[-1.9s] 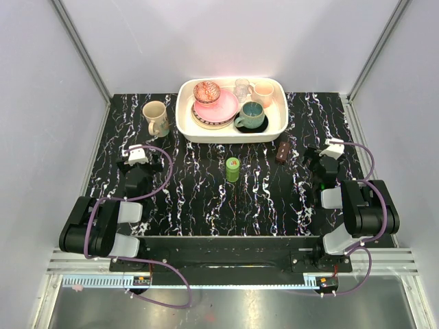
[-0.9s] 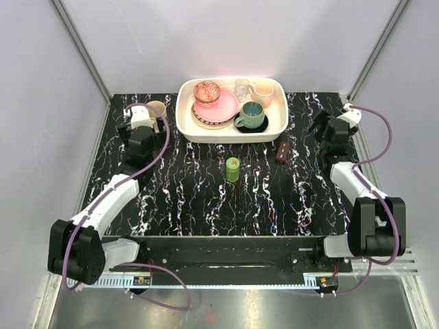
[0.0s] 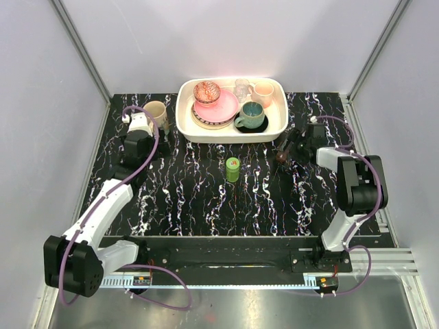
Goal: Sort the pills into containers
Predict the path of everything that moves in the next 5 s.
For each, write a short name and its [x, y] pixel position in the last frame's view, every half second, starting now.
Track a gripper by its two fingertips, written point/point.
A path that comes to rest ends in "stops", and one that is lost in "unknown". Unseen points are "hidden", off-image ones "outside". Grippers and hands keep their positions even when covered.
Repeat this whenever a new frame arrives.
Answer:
brown pill organizer box: [283, 152] [283, 152] [283, 153] [273, 172] [262, 194] [249, 215] [239, 219] [233, 222] stops
robot's left gripper: [142, 147]/[165, 143] [143, 148]/[166, 144] [146, 150]/[169, 146] [148, 156]/[170, 151] [155, 161]/[176, 156] [161, 169]/[180, 165] [163, 176]/[182, 173] [185, 186]/[191, 185] [212, 194]/[212, 194] [222, 197]/[222, 197] [217, 197]/[217, 197]
robot's right gripper: [278, 149]/[292, 157] [277, 150]/[289, 156] [279, 153]/[287, 156] [270, 174]/[279, 177] [260, 194]/[268, 196] [244, 219]/[252, 217] [228, 222]/[243, 215] [235, 226]/[236, 225] [238, 234]/[238, 234] [242, 231]/[242, 231] [244, 218]/[244, 218]

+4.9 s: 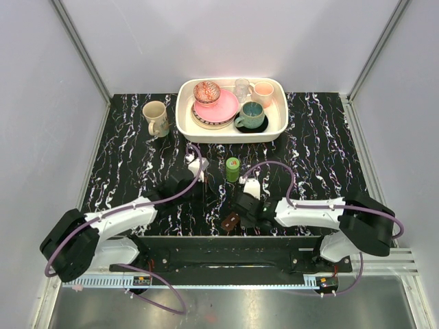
brown pill organizer box: [231, 221] [229, 218] [229, 219] [231, 219] [230, 219] [228, 220] [230, 220] hidden [224, 213] [226, 213] [228, 211]
robot's left gripper: [217, 197]/[217, 197] [212, 200]/[212, 200] [209, 201]/[209, 201] [199, 200]/[200, 200] [198, 201]/[199, 201] [198, 202]/[199, 202] [198, 203]/[199, 203] [196, 204]/[202, 204] [201, 202]/[216, 202] [217, 200]/[228, 202] [226, 204]/[231, 205]
robot's right gripper: [244, 220]/[244, 220] [240, 211]/[240, 211] [227, 211]/[244, 211] [221, 206]/[237, 208] [226, 206]/[242, 208] [222, 215]/[240, 215] [224, 226]/[237, 225] [225, 228]/[235, 226] [228, 229]/[237, 225] [228, 225]/[236, 220] [229, 223]/[237, 218]

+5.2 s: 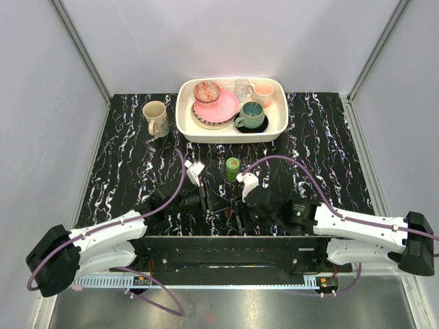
brown pill organizer box: [228, 210] [232, 209] [234, 210] [234, 212] [235, 213] [243, 214] [252, 202] [253, 194] [254, 193] [249, 192] [250, 191]
robot's left gripper: [229, 203]/[231, 204] [231, 202]/[233, 202] [232, 202]/[234, 202] [231, 201]/[233, 201] [232, 202]/[234, 202] [240, 206]/[243, 208] [256, 194]/[258, 196] [254, 180]/[257, 184] [252, 178]/[259, 186] [245, 173]/[253, 184] [199, 175]/[216, 180]
robot's right gripper: [229, 223]/[237, 218] [231, 222]/[239, 217] [234, 221]/[241, 217] [249, 212]/[258, 211] [252, 214]/[262, 214] [263, 204]/[273, 205] [265, 203]/[276, 204] [265, 204]/[279, 205] [266, 203]/[280, 204] [267, 198]/[289, 199] [246, 172]/[270, 172]

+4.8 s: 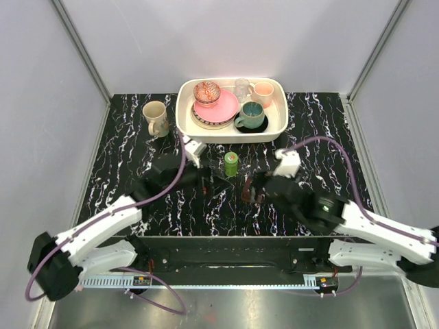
green pill bottle: [231, 164] [231, 164] [231, 164] [227, 168] [215, 178] [213, 180] [213, 180] [213, 178] [213, 175] stops
robot's left gripper: [215, 173]/[230, 183] [183, 185]/[200, 183] [183, 189]/[200, 186] [184, 190]/[200, 188] [192, 183]/[207, 190] [208, 185]/[219, 197] [214, 191]/[220, 198] [216, 189]/[222, 196] [216, 186]/[223, 193] stops
robot's right gripper: [251, 184]/[276, 183] [229, 161]/[252, 159] [221, 162]/[242, 159] [225, 164]/[237, 161] [211, 176]/[221, 172] [206, 184]/[213, 181] [206, 184]/[212, 182] [206, 181]/[214, 179] [206, 161]/[213, 162] stops

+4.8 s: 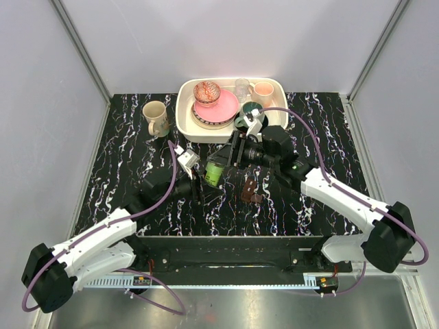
green pill bottle: [214, 173] [214, 174] [214, 176] [214, 180] [214, 181] [214, 176] [217, 176] [218, 177] [219, 177] [219, 178] [221, 183]
robot's left gripper: [217, 185]/[224, 191] [217, 184]/[224, 190] [218, 185]/[225, 191] [226, 193]/[228, 200] [228, 199]/[227, 208] [223, 187]/[227, 195] [222, 187]/[228, 194] [223, 187]/[229, 193] [224, 187]/[230, 194] [224, 187]/[230, 194] [226, 190]/[231, 198]
robot's right gripper: [208, 159]/[217, 161] [205, 167]/[213, 168] [206, 168]/[214, 168] [211, 178]/[214, 173] [211, 180]/[215, 172] [213, 164]/[223, 162] [209, 165]/[221, 164] [209, 168]/[222, 167] [211, 167]/[220, 166] [212, 166]/[221, 167] [214, 170]/[222, 169]

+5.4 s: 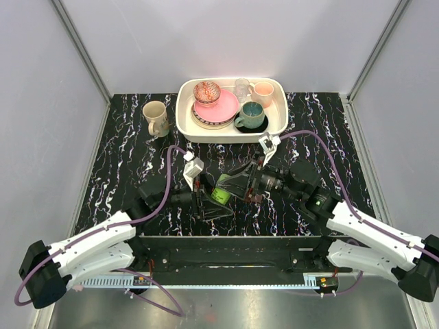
green pill bottle: [222, 189] [221, 188] [221, 187] [221, 186] [219, 187] [219, 185] [220, 182] [222, 180] [222, 180] [223, 182] [224, 184]
robot's left gripper: [232, 201]/[233, 210] [232, 200]/[232, 210] [231, 200]/[232, 210] [230, 199]/[231, 209] [229, 200]/[228, 211] [227, 195]/[229, 205] [228, 193]/[231, 202] [230, 190]/[233, 199] [230, 190]/[233, 198] [230, 190]/[234, 198] [235, 201]/[233, 211]
robot's right gripper: [218, 182]/[222, 176] [218, 183]/[226, 173] [223, 184]/[231, 175] [228, 186]/[236, 178] [237, 180]/[251, 176] [235, 151]/[251, 150] [221, 156]/[237, 155] [216, 166]/[231, 164] [217, 167]/[229, 165] [218, 167]/[227, 166] [221, 183]/[225, 174]

